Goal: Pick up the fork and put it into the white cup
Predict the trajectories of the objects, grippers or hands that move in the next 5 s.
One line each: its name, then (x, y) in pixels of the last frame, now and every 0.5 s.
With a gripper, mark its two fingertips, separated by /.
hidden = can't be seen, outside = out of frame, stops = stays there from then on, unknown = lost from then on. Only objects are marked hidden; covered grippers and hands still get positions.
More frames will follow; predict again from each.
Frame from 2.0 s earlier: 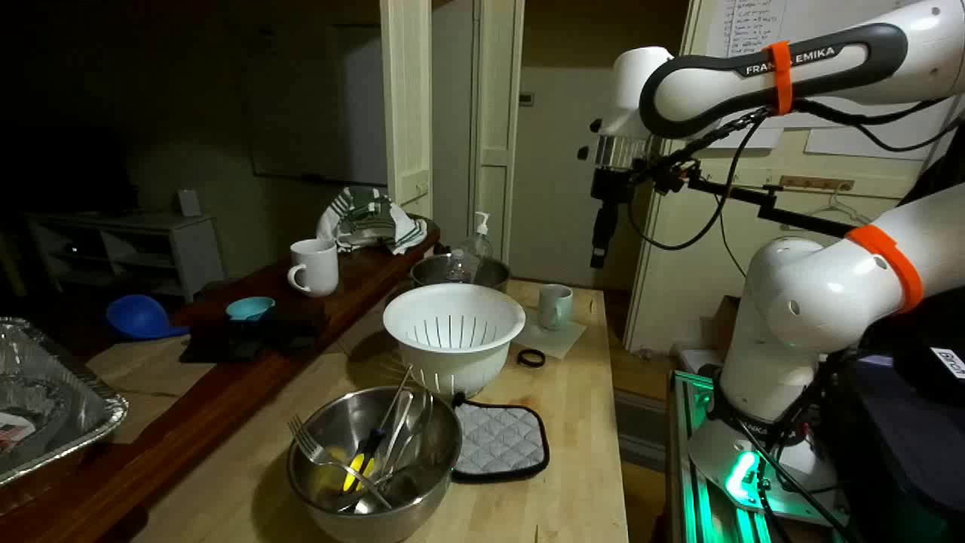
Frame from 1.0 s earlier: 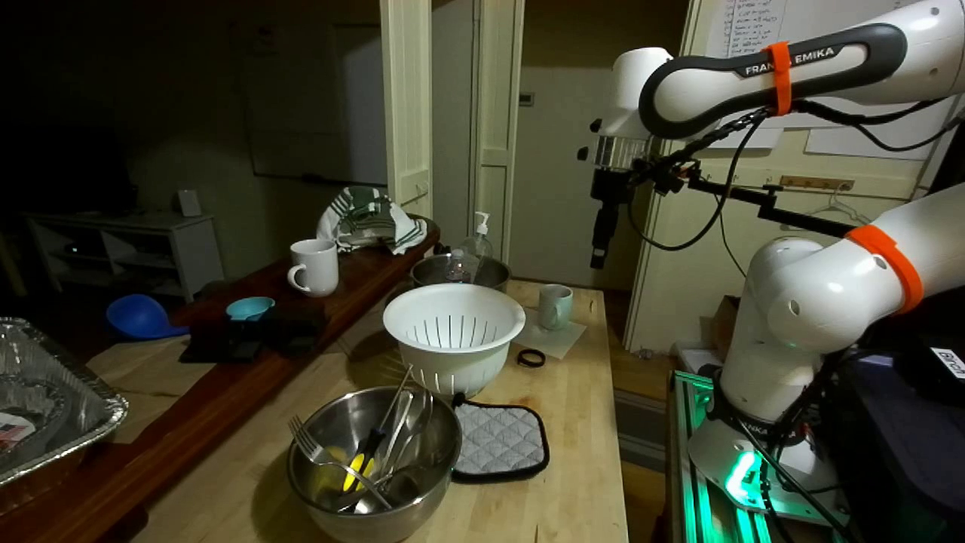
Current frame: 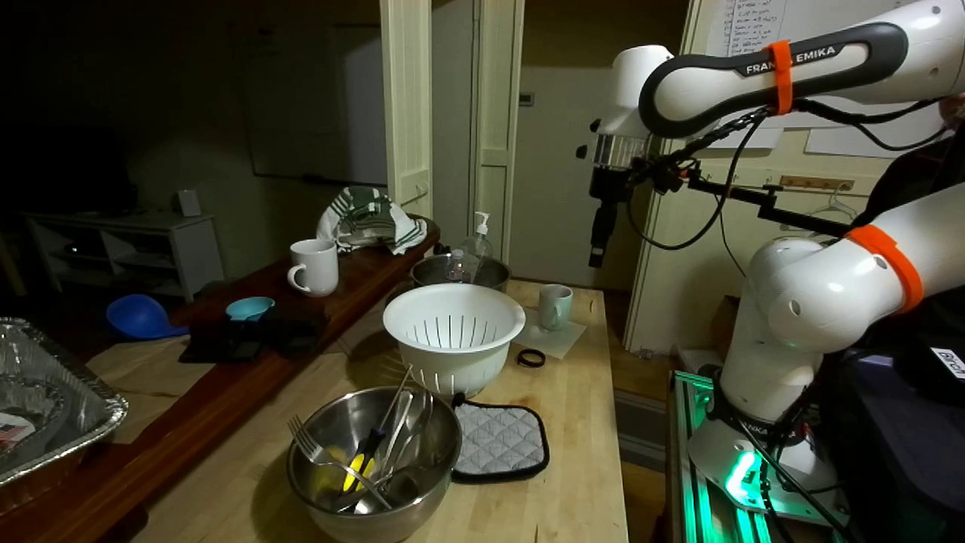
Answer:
silver fork: (338, 462) (338, 462) (338, 462) (338, 462) (338, 462) (338, 462) (338, 462) (338, 463) (337, 466) (332, 461) (318, 435)
gripper: (597, 255)/(593, 268) (544, 268)/(547, 296) (485, 265)/(481, 295) (449, 266)/(442, 295) (388, 347)/(378, 382) (374, 382)/(363, 421) (381, 402)/(369, 441) (367, 431)/(354, 472) (349, 459)/(341, 482) (340, 475)/(339, 479) (319, 450)/(318, 456)

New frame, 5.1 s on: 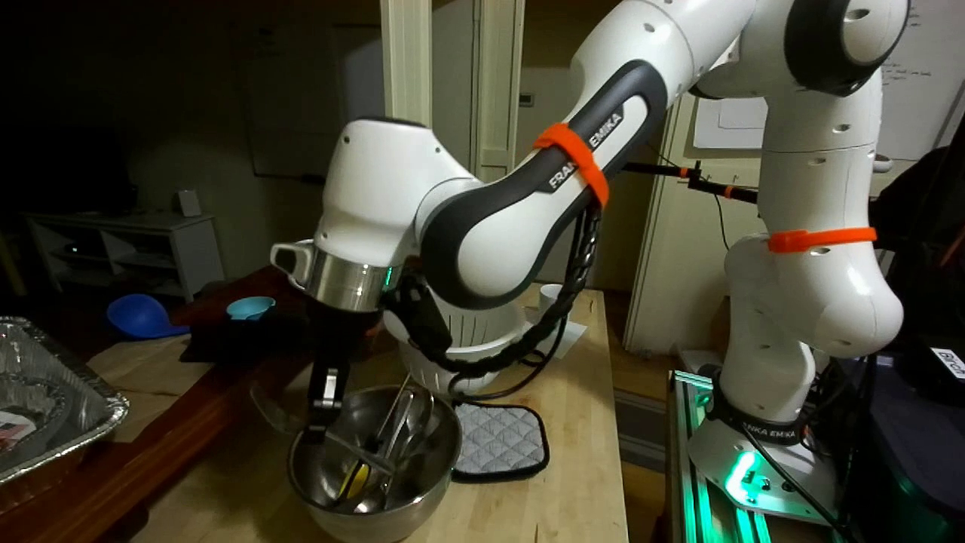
silver fork: (317, 431) (309, 284) (311, 219) (312, 117) (309, 78) (304, 100) (301, 141) (301, 158) (303, 166) (300, 179) (283, 199)
gripper: (315, 436)/(314, 441) (299, 272)/(297, 276) (301, 217)/(298, 221) (310, 107)/(306, 108) (305, 63)/(300, 62) (309, 84)/(304, 83) (300, 133)/(296, 133) (304, 152)/(300, 152) (300, 166)/(296, 167) (299, 166)/(295, 167) (274, 187)/(270, 188)

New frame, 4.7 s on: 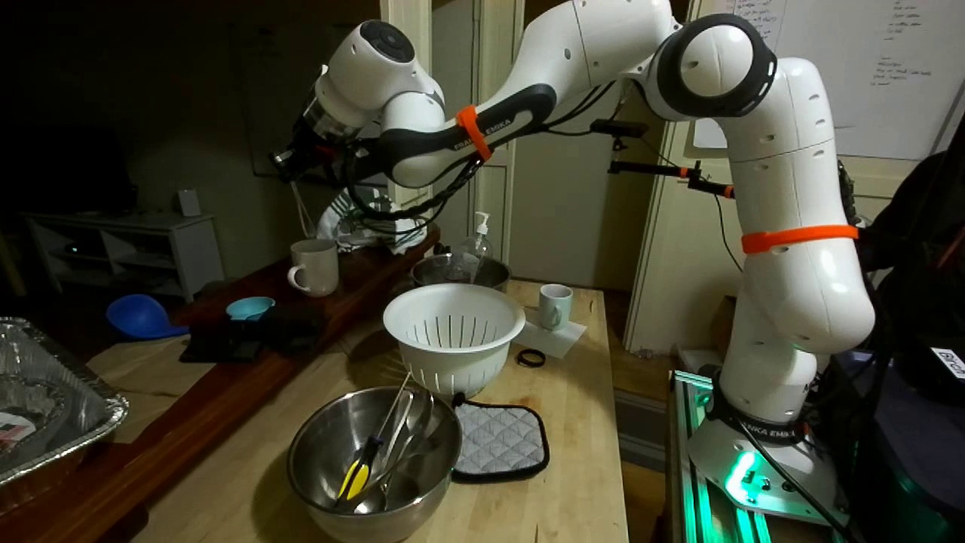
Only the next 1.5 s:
silver fork: (292, 189) (276, 208) (286, 229) (297, 241)
gripper: (288, 178)/(284, 180) (270, 195)/(266, 197) (287, 220)/(282, 222) (298, 232)/(293, 234)

